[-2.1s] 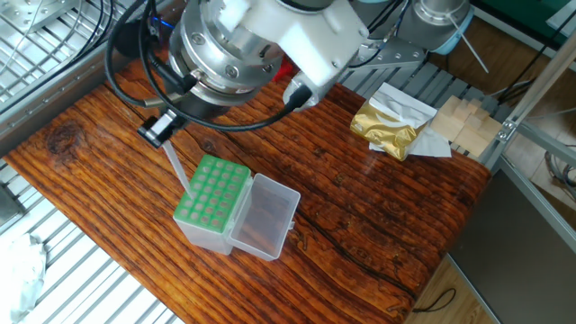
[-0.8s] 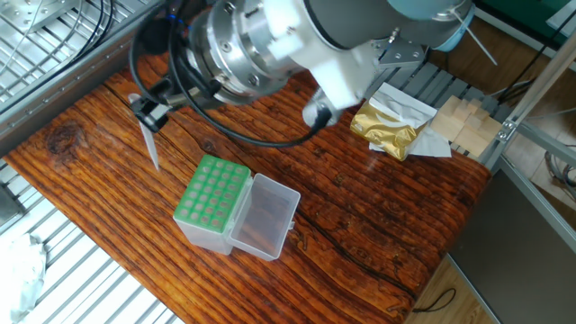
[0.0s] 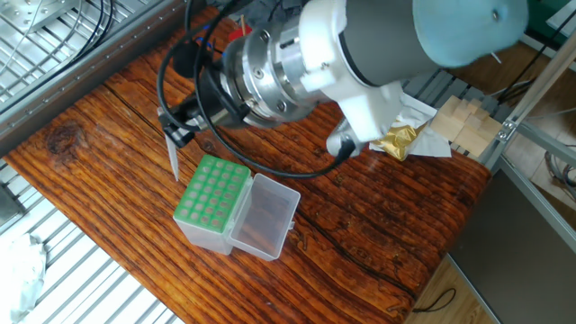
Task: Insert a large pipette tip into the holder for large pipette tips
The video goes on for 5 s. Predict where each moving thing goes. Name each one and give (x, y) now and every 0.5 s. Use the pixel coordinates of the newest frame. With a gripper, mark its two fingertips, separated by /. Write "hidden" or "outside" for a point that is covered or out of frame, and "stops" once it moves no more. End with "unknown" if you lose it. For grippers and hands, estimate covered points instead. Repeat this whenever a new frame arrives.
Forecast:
large translucent pipette tip: (170, 145) (172, 149) (176, 153) (184, 158) (189, 163) stops
gripper: (169, 114)/(168, 114) (171, 117)/(171, 118) (182, 126)/(181, 127) (188, 132)/(187, 132) (189, 135)/(188, 136) (186, 136)/(186, 137) (184, 138)/(184, 138) (184, 141)/(184, 141) (186, 138)/(185, 139) stops

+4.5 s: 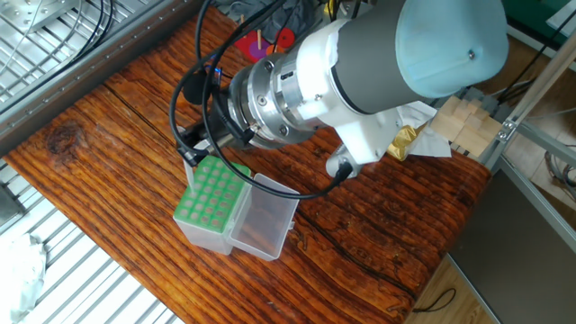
large translucent pipette tip: (187, 163) (188, 166) (189, 169) (192, 173) (198, 178) (197, 180) (195, 184) (195, 198) (202, 226) stops
gripper: (187, 135)/(186, 136) (187, 136)/(187, 136) (188, 140)/(187, 140) (189, 145)/(189, 145) (196, 151)/(195, 151) (193, 155)/(193, 155) (197, 158)/(196, 158) (194, 170)/(191, 172) (202, 165)/(180, 180) (201, 161)/(177, 178) (204, 168)/(179, 184)

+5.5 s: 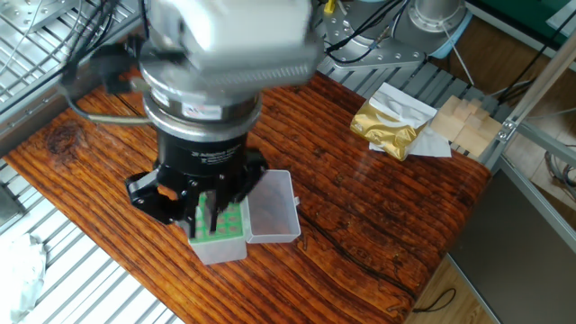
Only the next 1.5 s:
gripper: (208, 214)/(188, 221) (180, 231)/(179, 231) (198, 186)/(197, 186) (218, 165)/(217, 165)

